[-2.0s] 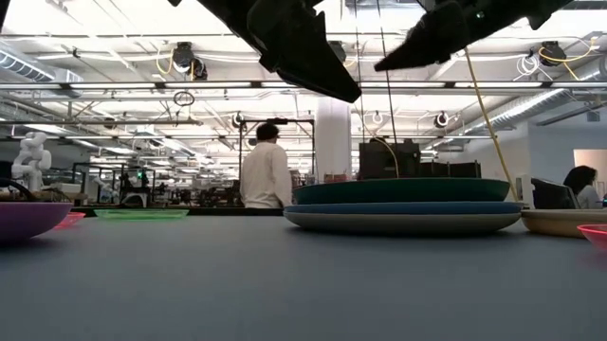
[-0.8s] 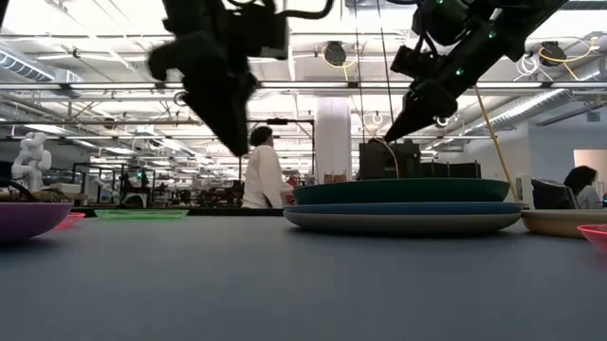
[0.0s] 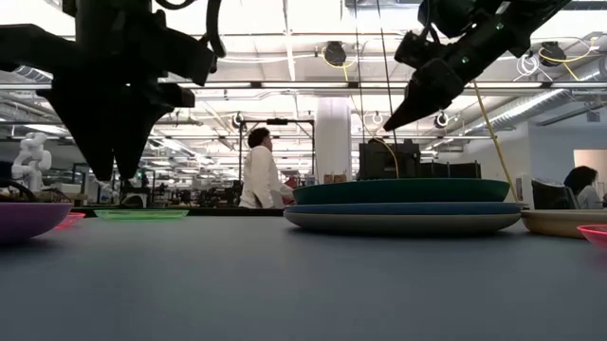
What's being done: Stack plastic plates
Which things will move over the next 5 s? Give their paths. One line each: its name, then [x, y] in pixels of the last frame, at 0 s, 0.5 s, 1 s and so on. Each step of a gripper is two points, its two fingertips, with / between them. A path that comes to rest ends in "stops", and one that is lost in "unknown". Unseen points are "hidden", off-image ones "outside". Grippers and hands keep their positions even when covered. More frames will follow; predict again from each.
purple plate: [21, 221] [21, 221] [23, 222] [38, 200] [156, 145] [282, 103] [337, 98] [352, 113] [359, 134] [371, 158] [384, 182]
robot's left gripper: [128, 179]/[107, 181] [91, 201]/[44, 210] [65, 228]/[31, 235] [69, 206]/[66, 207] [177, 111]/[176, 111] [267, 90]/[267, 90] [289, 108]/[289, 107] [300, 120]/[301, 120] [302, 127]/[303, 127] stops
robot's right gripper: [385, 126]/[385, 126] [385, 125]/[385, 125] [385, 125]/[385, 125] [385, 125]/[385, 125] [385, 125]/[385, 125] [385, 125]/[385, 125] [408, 94]/[408, 94] [419, 80]/[419, 81] stops

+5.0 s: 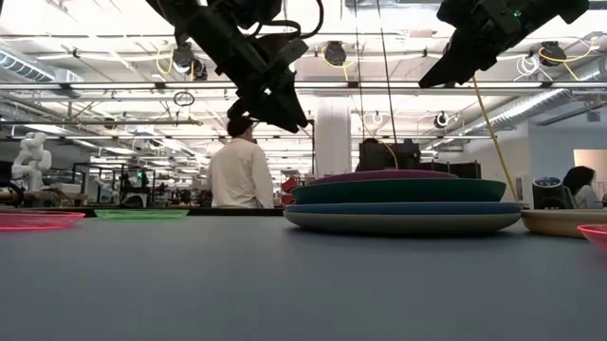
beige plate: [580, 223] [580, 223] [580, 223] [580, 223] [580, 223] [580, 223] [580, 223] [582, 210] [584, 194] [524, 133] [451, 105]
robot's left gripper: [299, 129]/[307, 124] [298, 89]/[302, 84] [238, 39]/[241, 39] [205, 32]/[209, 34] stops
robot's right gripper: [420, 81]/[420, 81] [417, 77]/[417, 77] [438, 69]/[438, 70] [585, 109]/[584, 109] outside outside outside outside outside [586, 80]/[584, 80] [475, 90]/[474, 90]

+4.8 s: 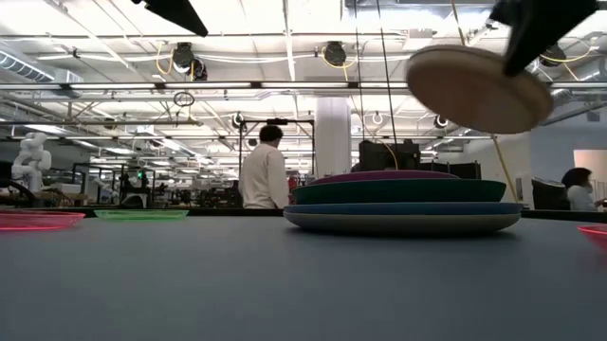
beige plate: [479, 89] [410, 129] [384, 160] hidden hidden hidden hidden hidden hidden hidden hidden
robot's left gripper: [203, 32]/[207, 34] [203, 33]/[207, 34] [204, 33]/[207, 34] [203, 33]/[207, 34] [204, 32]/[207, 35] [205, 31]/[207, 36] [205, 31]/[207, 35] [210, 26]/[212, 29] [214, 21]/[217, 24] stops
robot's right gripper: [506, 72]/[505, 72] [449, 120]/[448, 120] [432, 163]/[431, 163] [430, 166]/[422, 164] [461, 158]/[454, 159] outside/[590, 133] outside [499, 133]/[499, 132] [431, 139]/[437, 139] [454, 176]/[462, 176] [463, 199]/[477, 199]

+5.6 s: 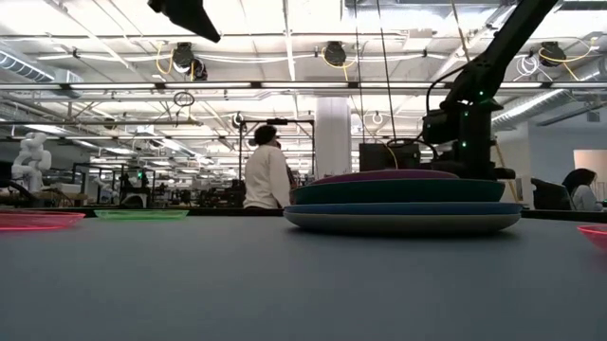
translucent green plate: hidden hidden hidden [390, 171] [375, 163] hidden hidden hidden hidden hidden hidden
robot's left gripper: [215, 37]/[220, 40] [217, 39]/[221, 42] [217, 39]/[221, 42] [217, 39]/[221, 42] [217, 39]/[221, 42] [217, 39]/[221, 42] [224, 49]/[225, 49] [230, 90]/[231, 91] [193, 159]/[197, 162] [171, 198]/[176, 202] [170, 213]/[176, 217]
robot's right gripper: [467, 213]/[479, 213] [455, 211]/[458, 211] [447, 203]/[447, 203] [417, 147]/[417, 147] [401, 129]/[401, 129] [398, 129]/[401, 134] [397, 124]/[400, 128] [402, 92]/[401, 96] [407, 80]/[404, 82] [414, 38]/[411, 43] [415, 46]/[411, 51]

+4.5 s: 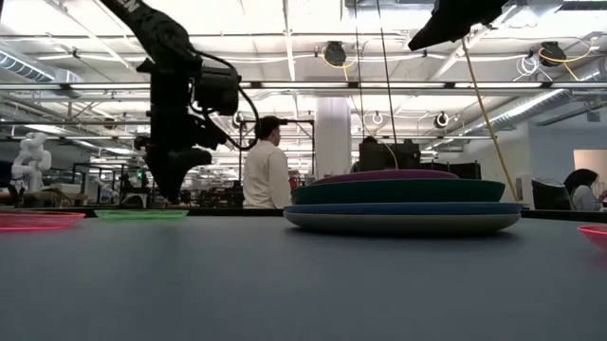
translucent green plate: [141, 215] [141, 215] [143, 215] [144, 214] [180, 184] [263, 144] [345, 115] [368, 161] hidden hidden hidden
robot's left gripper: [171, 198]/[176, 202] [170, 213]/[176, 217] [165, 216]/[171, 220] [171, 218]/[171, 218] [193, 180]/[193, 180] [287, 77]/[287, 77] [336, 94]/[336, 94] [345, 113]/[347, 114] [317, 133]/[316, 135] [275, 78]/[273, 80] [252, 60]/[250, 62]
robot's right gripper: [414, 38]/[411, 43] [415, 46]/[411, 51] [415, 47]/[412, 51] [415, 47]/[412, 51] [415, 47]/[412, 51] [415, 47]/[412, 51] [415, 46]/[411, 51] [415, 47]/[412, 51] [416, 48]/[413, 52] [397, 117]/[398, 117] [380, 184]/[380, 184]

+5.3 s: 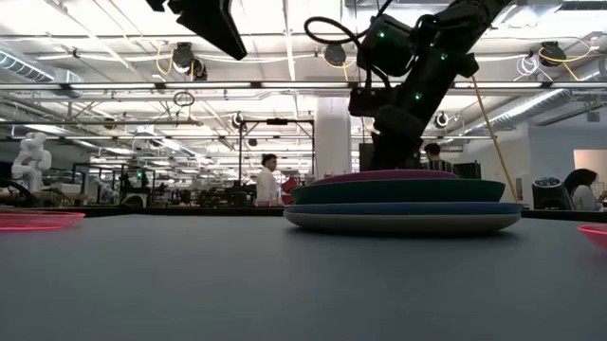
translucent pink plate: [598, 236] [598, 236] [598, 236] [598, 236] [598, 236] [598, 236] [598, 236] [598, 236] [599, 237] [595, 240] [572, 215]
robot's left gripper: [245, 57]/[242, 59] [225, 50]/[223, 50] [217, 56]/[216, 56] [218, 57]/[217, 57] [214, 62]/[213, 61] stops
robot's right gripper: [367, 186]/[367, 186] [365, 186]/[365, 186] [355, 188]/[355, 188] [354, 154]/[354, 154] [415, 130]/[415, 130] [515, 115]/[514, 116] outside outside outside outside [602, 200]/[602, 200]

